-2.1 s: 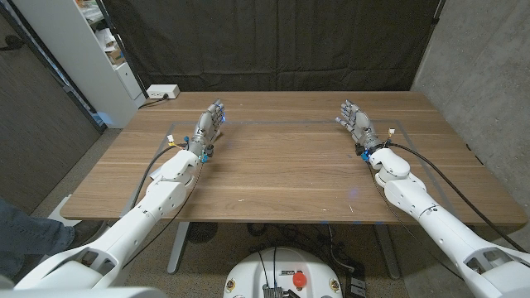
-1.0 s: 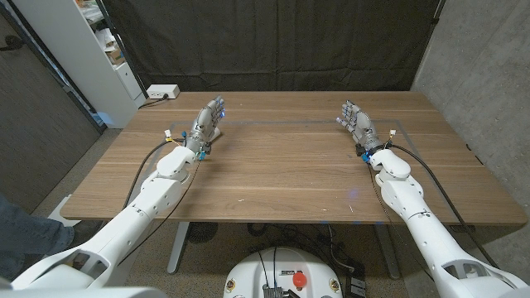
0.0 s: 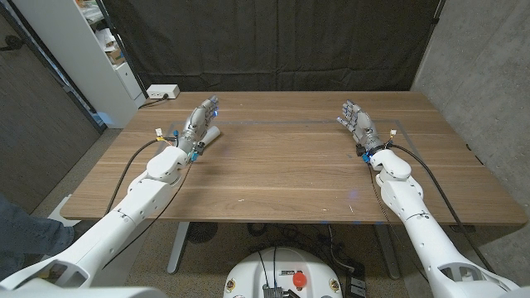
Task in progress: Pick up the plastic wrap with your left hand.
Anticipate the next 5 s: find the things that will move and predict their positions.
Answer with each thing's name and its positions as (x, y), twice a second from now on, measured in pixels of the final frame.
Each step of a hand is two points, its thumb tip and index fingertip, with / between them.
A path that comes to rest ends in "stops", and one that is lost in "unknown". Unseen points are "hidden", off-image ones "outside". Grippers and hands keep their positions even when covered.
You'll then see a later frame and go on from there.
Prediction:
left robot hand: (216, 100)/(214, 96) (212, 99)/(211, 95) (208, 100)/(207, 96) (204, 100)/(204, 96) (199, 101)/(199, 97) (199, 100)/(198, 96) (200, 100)/(199, 97) (199, 101)/(198, 98) (192, 103)/(190, 99) (189, 104)/(184, 100) (188, 104)/(182, 99)

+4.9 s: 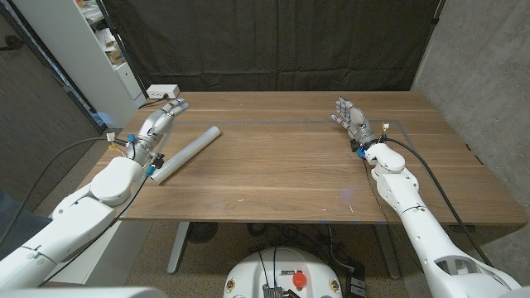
left robot hand: (188, 104)/(182, 99) (188, 105)/(179, 99) (190, 108)/(180, 100) (188, 113)/(176, 103) (186, 116)/(171, 105) (185, 117)/(167, 106) (187, 121)/(169, 111) (188, 125)/(170, 115) (190, 128)/(170, 117) (192, 132)/(173, 120) (193, 135)/(174, 123)

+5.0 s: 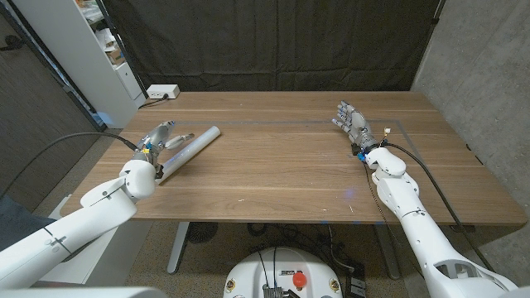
left robot hand: (193, 135)/(174, 123) (195, 138)/(174, 126) (197, 142)/(177, 129) (199, 145)/(180, 133) (200, 147)/(181, 135) (200, 149)/(182, 137) (200, 150)/(182, 139) (200, 152)/(183, 141) (200, 153)/(184, 142) stops

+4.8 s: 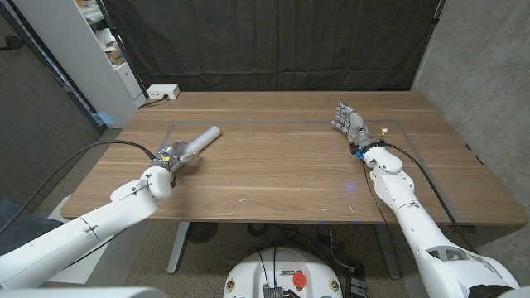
plastic wrap roll: (186, 155) (186, 154) (186, 154) (186, 153) (186, 153) (186, 153) (184, 151) (182, 149) (180, 147) (178, 144) (177, 139)
left robot hand: (198, 156)/(186, 145) (196, 157)/(186, 146) (193, 159)/(186, 147) (191, 158)/(186, 147) (191, 158)/(186, 147) (191, 158)/(186, 146) (190, 155)/(184, 143) (189, 154)/(183, 141) (187, 152)/(182, 139) (186, 149)/(181, 134) (185, 144)/(181, 129)

